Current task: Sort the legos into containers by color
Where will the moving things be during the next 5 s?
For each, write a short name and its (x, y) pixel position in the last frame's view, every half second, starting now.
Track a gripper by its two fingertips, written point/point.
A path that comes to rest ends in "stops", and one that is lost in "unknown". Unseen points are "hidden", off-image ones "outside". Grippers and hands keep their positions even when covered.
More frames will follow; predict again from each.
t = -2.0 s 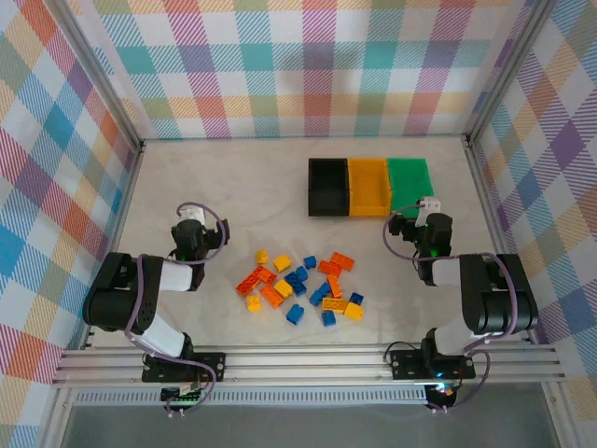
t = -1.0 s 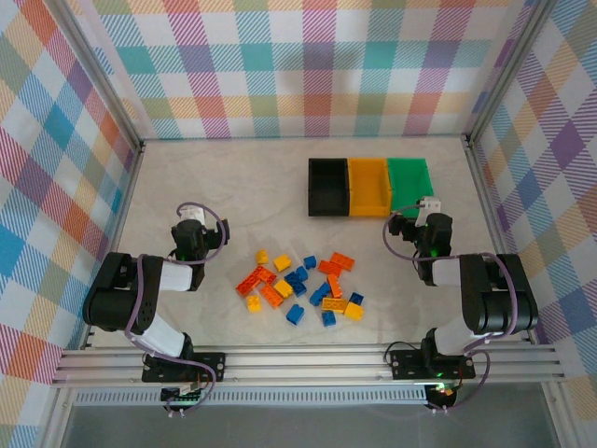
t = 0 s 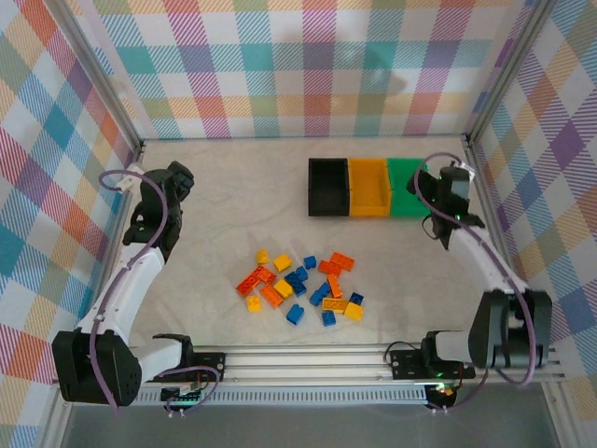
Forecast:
black bin: (328, 187) (328, 187) (326, 187) (312, 188) (279, 203) (257, 213) stops
yellow bin: (368, 187) (368, 187) (366, 187) (352, 189) (320, 201) (299, 213) stops
green bin: (410, 187) (410, 187) (408, 187) (394, 191) (362, 200) (342, 213) stops
robot's left gripper: (153, 195)/(174, 169) (201, 216)/(229, 197) (211, 222)/(239, 204) (213, 227)/(242, 210) (207, 232)/(235, 213) (207, 240)/(234, 221) (209, 242)/(236, 224) (211, 244)/(239, 226) (212, 247)/(240, 230) stops
robot's right gripper: (419, 178)/(447, 195) (382, 188)/(405, 197) (382, 192)/(392, 195) (372, 196)/(378, 197) (338, 208)/(345, 208) (317, 220)/(324, 220) (309, 217)/(329, 219) (335, 222)/(355, 225) (357, 248)/(365, 249) (360, 254)/(368, 255) (358, 244)/(365, 245)

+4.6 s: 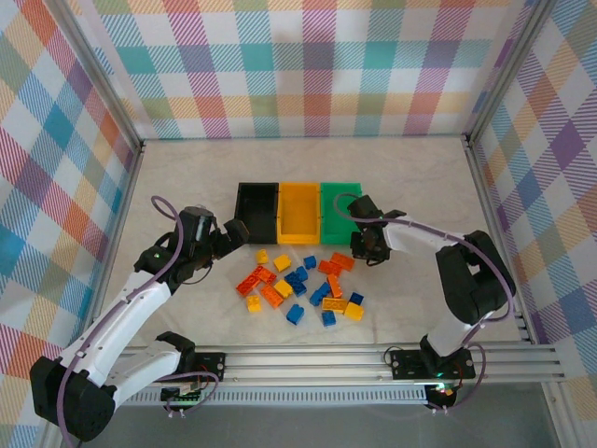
long orange brick: (342, 261) (342, 261) (342, 261) (344, 262) (355, 266) (365, 270) (371, 272) (370, 269) (347, 223) (334, 213) (330, 217)
robot's left gripper: (212, 249)/(241, 232) (212, 249)/(241, 232) (215, 249)/(243, 232) (212, 253)/(240, 236) (215, 256)/(243, 239) (216, 256)/(243, 239) (217, 257)/(245, 241) (217, 257)/(245, 240) (208, 252)/(236, 235) (211, 264)/(241, 251) (231, 282)/(257, 278)
robot's right gripper: (360, 253)/(367, 254) (358, 245)/(365, 246) (340, 250)/(362, 251) (342, 257)/(365, 258) (360, 259)/(386, 264) (349, 263)/(373, 262) (360, 267)/(380, 268) (365, 264)/(374, 265) (341, 207)/(351, 207) (327, 196)/(348, 196) (332, 222)/(356, 224)

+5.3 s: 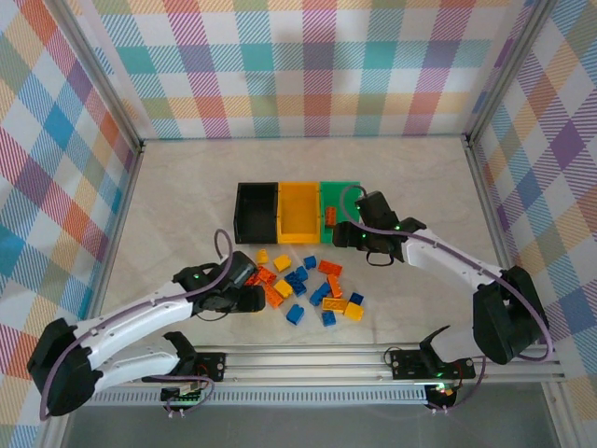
small yellow brick: (254, 302) hidden hidden hidden hidden hidden (266, 213) stops
long orange brick: (334, 286) (334, 286) (334, 286) (334, 286) (334, 286) (334, 286) (334, 286) (344, 285) (349, 284) (346, 253) (341, 215)
robot's left gripper: (236, 301)/(259, 300) (241, 306)/(260, 307) (246, 301)/(257, 301) (252, 243)/(263, 243) (250, 207)/(263, 204) (251, 206)/(284, 201) (233, 261)/(266, 255) (231, 261)/(264, 255) (231, 262)/(264, 255) (228, 262)/(261, 255) (217, 275)/(251, 269)
robot's right gripper: (338, 236)/(362, 239) (338, 232)/(362, 235) (339, 234)/(363, 237) (340, 236)/(364, 239) (344, 240)/(368, 242) (334, 265)/(355, 265) (328, 281)/(342, 280) (338, 278)/(353, 278) (341, 283)/(355, 283) (340, 249)/(349, 248) (333, 206)/(342, 207)

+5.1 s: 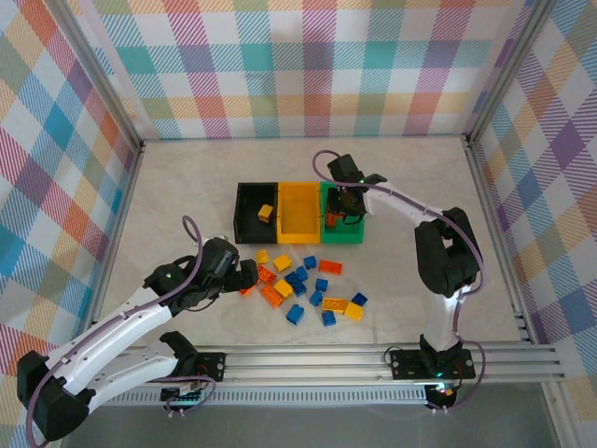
small yellow brick: (262, 256) (262, 256) (262, 256) hidden hidden hidden hidden hidden (265, 229) stops
robot's left gripper: (215, 276)/(250, 270) (221, 280)/(252, 276) (240, 263)/(267, 263) (249, 248)/(269, 247) (248, 259)/(259, 258) (241, 252)/(251, 251) (249, 210)/(258, 208) (246, 217)/(274, 213) (227, 273)/(260, 268) (225, 275)/(258, 269) (221, 278)/(254, 272)
robot's right gripper: (332, 206)/(343, 207) (328, 201)/(350, 204) (334, 226)/(356, 228) (336, 226)/(358, 228) (336, 225)/(358, 227) (337, 227)/(359, 230) (341, 232)/(363, 235) (344, 241)/(367, 244) (340, 266)/(362, 268) (320, 296)/(340, 292) (312, 279)/(333, 278)

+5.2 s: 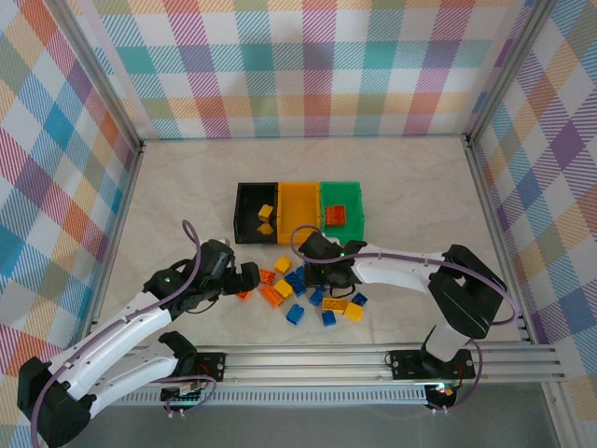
small blue brick: (322, 285) hidden hidden hidden (290, 219) (290, 218) (290, 217) (290, 217) hidden (290, 217) (290, 217)
small blue brick: (295, 314) (295, 314) (295, 314) (295, 314) (295, 314) hidden hidden hidden hidden (305, 216) (305, 216)
robot's left gripper: (220, 279)/(253, 273) (220, 281)/(253, 275) (221, 279)/(254, 273) (224, 284)/(257, 280) (260, 295)/(289, 303) (286, 307)/(304, 317) (287, 311)/(300, 317) (294, 271)/(304, 275) (295, 211)/(304, 212) (293, 203)/(320, 204) (272, 232)/(305, 235)
robot's right gripper: (311, 279)/(331, 279) (318, 282)/(328, 282) (304, 242)/(314, 241) (293, 214)/(306, 212) (306, 218)/(330, 217) (339, 248)/(365, 249) (342, 247)/(369, 248) (346, 246)/(373, 247) (347, 250)/(374, 252) (346, 255)/(372, 256) (319, 298)/(341, 291)

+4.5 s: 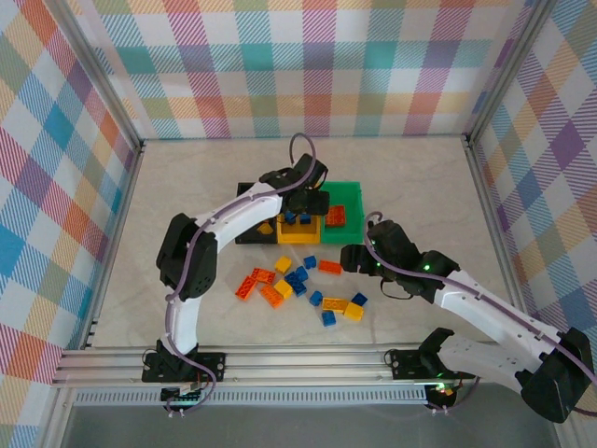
small blue brick: (316, 298) hidden hidden hidden hidden (296, 219) (296, 224) stops
robot's left gripper: (294, 203)/(320, 204) (273, 230)/(307, 233) (232, 259)/(266, 257) (228, 259)/(263, 257) (223, 263)/(258, 261) (218, 271)/(253, 268) (227, 284)/(258, 283) (227, 291)/(252, 289) (240, 286)/(252, 286) (265, 254)/(275, 254) (330, 207)/(339, 207)
robot's right gripper: (346, 255)/(372, 256) (320, 297)/(342, 291) (306, 299)/(324, 289) (312, 300)/(321, 294) (299, 244)/(309, 240) (285, 214)/(304, 211) (288, 210)/(311, 208) (294, 217)/(318, 215) (299, 222)/(323, 220) (333, 238)/(358, 239) (357, 256)/(382, 260)

